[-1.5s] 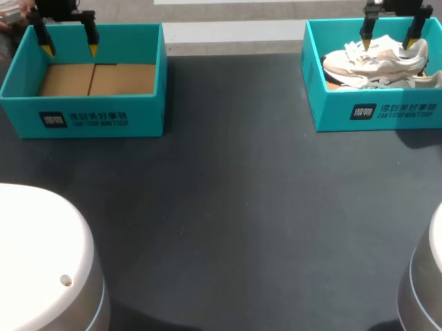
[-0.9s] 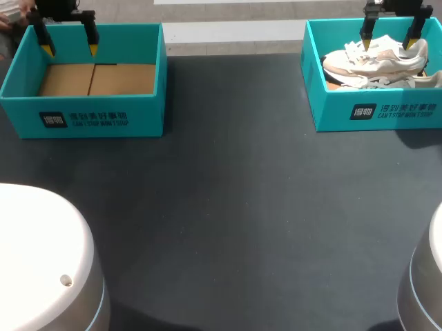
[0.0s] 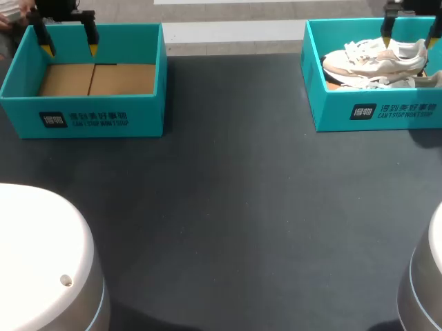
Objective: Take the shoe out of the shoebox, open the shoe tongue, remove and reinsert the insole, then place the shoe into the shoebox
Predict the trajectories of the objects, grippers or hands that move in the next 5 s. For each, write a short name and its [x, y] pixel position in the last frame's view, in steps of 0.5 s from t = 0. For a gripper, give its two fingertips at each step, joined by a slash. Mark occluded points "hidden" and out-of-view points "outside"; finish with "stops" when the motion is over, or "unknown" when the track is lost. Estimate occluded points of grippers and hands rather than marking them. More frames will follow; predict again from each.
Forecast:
white sneaker: [392, 86] [392, 86] [392, 86] [392, 86] [392, 86] [390, 76] [390, 58] [395, 43] [389, 44] [366, 69] [349, 96]
robot's right gripper: [385, 51]/[422, 51] [418, 69]/outside [422, 83]/outside [429, 87]/outside [429, 91]/outside [438, 85]/[441, 85] outside outside outside [430, 65]/[435, 65] [423, 89]/[428, 89]

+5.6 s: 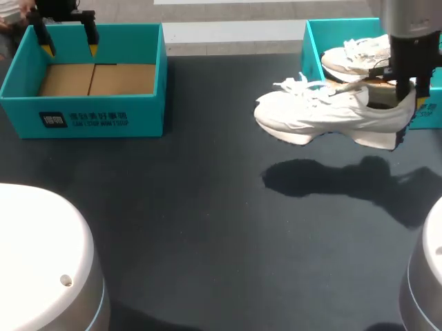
white sneaker: [336, 114] [283, 156] [271, 166] [258, 184] [250, 203] stops
black and blue insole: [338, 116] [286, 158] [273, 168] [260, 185] [252, 202] stops
robot's right gripper: [409, 110]/[413, 109] [358, 158]/[363, 158] [356, 160]/[361, 160] [327, 190]/[331, 190] [312, 207]/[316, 207] [299, 208]/[321, 208] [291, 188]/[331, 178] [305, 189]/[341, 171] [308, 191]/[338, 167] [323, 209]/[335, 174] [336, 215]/[327, 177]

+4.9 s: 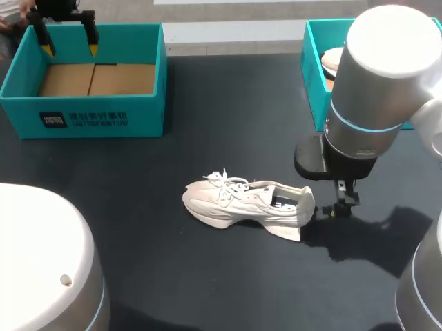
robot's right gripper: [336, 216]/[331, 177] [339, 199]/[323, 164] [354, 203]/[340, 168] [356, 211]/[344, 176] [354, 217]/[345, 184] [351, 220]/[343, 187] [351, 220]/[343, 187] [339, 225]/[338, 193] [318, 231]/[326, 200] [303, 231]/[313, 201] [289, 230]/[299, 201]

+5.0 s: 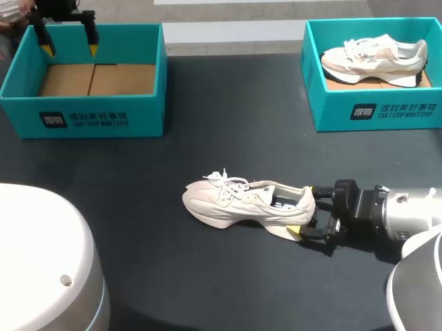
white sneaker: [249, 205] [249, 206] [260, 208] stops
black and blue insole: [252, 205] [252, 206] [262, 208] stops
robot's left gripper: [57, 57]/[92, 57] [57, 57]/[92, 57] [56, 57]/[92, 57] [57, 57]/[92, 57] [56, 57]/[92, 57] [56, 57]/[92, 57] [62, 61]/[98, 59] [92, 87]/[132, 81] [141, 130]/[184, 124] [172, 147]/[214, 142] [201, 149]/[242, 149]
robot's right gripper: [289, 230]/[299, 201] [284, 228]/[289, 203] [301, 221]/[302, 196] [301, 222]/[299, 198] stops

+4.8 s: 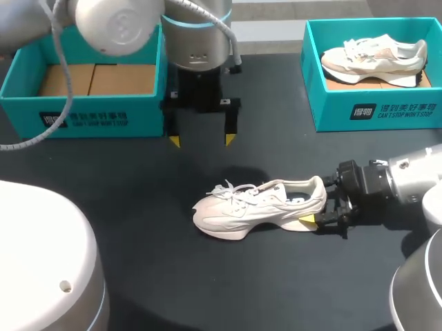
robot's left gripper: [180, 145]/[222, 143] [230, 156]/[270, 160] [252, 174]/[291, 179] [251, 191]/[288, 195] [238, 197]/[275, 199] [242, 193]/[257, 193] [242, 196]/[243, 196] [205, 201]/[207, 201] [198, 212]/[211, 211] [200, 186]/[240, 191] [232, 153]/[265, 171]

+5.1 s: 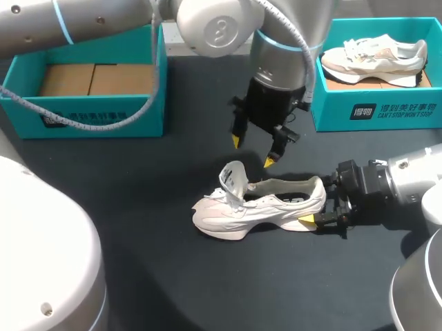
black and blue insole: [261, 209] [261, 209] [261, 209] [261, 209] [261, 209] [261, 209] [261, 209] [261, 209] [261, 209] [261, 206] [261, 198]
robot's left gripper: [240, 149]/[266, 166] [264, 149]/[265, 150] [273, 160]/[273, 160] [278, 183]/[278, 184] [278, 184]/[278, 184] [285, 192]/[285, 193] [282, 208]/[282, 208] [281, 208]/[280, 219] [281, 212]/[281, 216] [276, 205]/[276, 205] [271, 194]/[271, 195]

